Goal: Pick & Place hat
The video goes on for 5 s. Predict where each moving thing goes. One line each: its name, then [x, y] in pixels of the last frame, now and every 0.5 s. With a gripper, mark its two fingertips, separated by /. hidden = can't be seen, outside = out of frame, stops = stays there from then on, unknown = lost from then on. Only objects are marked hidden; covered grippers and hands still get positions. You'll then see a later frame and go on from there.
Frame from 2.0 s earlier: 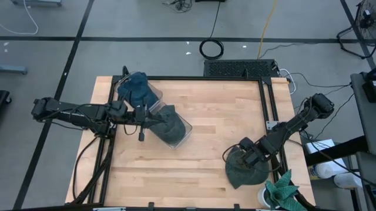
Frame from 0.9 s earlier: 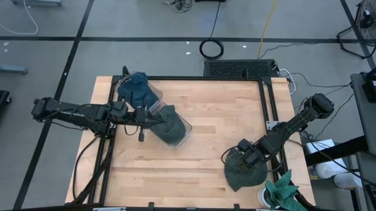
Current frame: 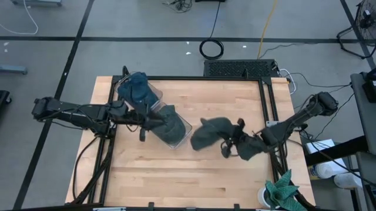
dark green baseball cap: [213, 132] [199, 118] [196, 118] [204, 116] [213, 113] [220, 112] [222, 113] [218, 113] [215, 113] [212, 113] [211, 115]
robot's left gripper: [166, 119]/[165, 123] [175, 118]/[175, 128] [179, 119]/[178, 129] [179, 118]/[178, 129] [181, 110]/[182, 122] [196, 110]/[198, 122] [203, 115]/[203, 128] [203, 116]/[204, 129] [204, 113]/[206, 126] [203, 112]/[205, 124] [203, 122]/[203, 124]
robot's right gripper: [217, 133]/[217, 133] [208, 117]/[208, 117] [204, 115]/[204, 115] [204, 115]/[204, 115] [214, 109]/[214, 109] [226, 109]/[226, 109] [226, 109]/[226, 109] [225, 109]/[225, 109] [219, 110]/[219, 110] stops

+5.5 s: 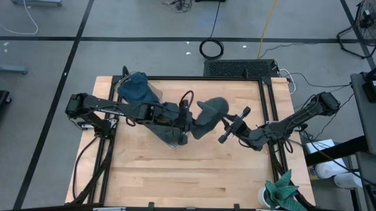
dark green baseball cap: [210, 117] [183, 123] [167, 120] stops
robot's left gripper: [201, 124]/[201, 125] [184, 118]/[184, 119] [174, 111]/[174, 112] [167, 123]/[167, 124] [166, 125]/[166, 126] [163, 117]/[163, 117] [160, 116]/[160, 117] [162, 114]/[162, 118] [157, 105]/[157, 113] [152, 95]/[153, 104] [145, 84]/[147, 94]
robot's right gripper: [218, 113]/[219, 112] [214, 123]/[221, 112] stops

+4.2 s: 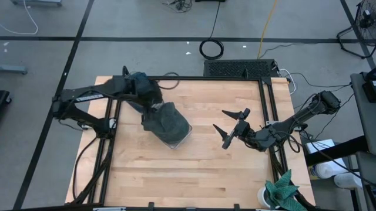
robot's left gripper: [156, 101]/[156, 110] [149, 90]/[151, 100] [146, 81]/[148, 91] [147, 78]/[150, 88] [147, 79]/[150, 88] [146, 83]/[149, 94] [138, 89]/[141, 98] [139, 95]/[142, 103] [138, 96]/[141, 104] [136, 97]/[139, 105] [137, 100]/[140, 107]
robot's right gripper: [213, 124]/[222, 111] [213, 124]/[222, 111] [213, 124]/[222, 111] [213, 124]/[222, 111] [214, 123]/[222, 111] [214, 123]/[223, 109] [214, 121]/[223, 108] [213, 123]/[221, 110] [211, 113]/[217, 102] [228, 111]/[233, 100] [234, 111]/[238, 100]

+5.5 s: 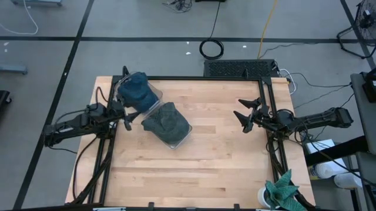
robot's left gripper: [140, 102]/[143, 110] [145, 106]/[147, 114] [147, 108]/[149, 117] [149, 114]/[149, 122] stops
robot's right gripper: [234, 111]/[238, 100] [234, 111]/[238, 100] [234, 111]/[238, 100] [234, 111]/[239, 100] [239, 117]/[243, 106] [238, 128]/[240, 115] [238, 122]/[242, 110] [237, 124]/[240, 112] [236, 124]/[239, 113] [235, 120]/[239, 110] [233, 125]/[234, 115]

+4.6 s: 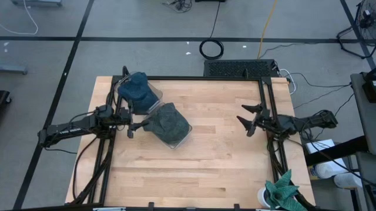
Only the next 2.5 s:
robot's right gripper: [235, 118]/[240, 108] [232, 124]/[234, 114] [233, 116]/[238, 106] stops

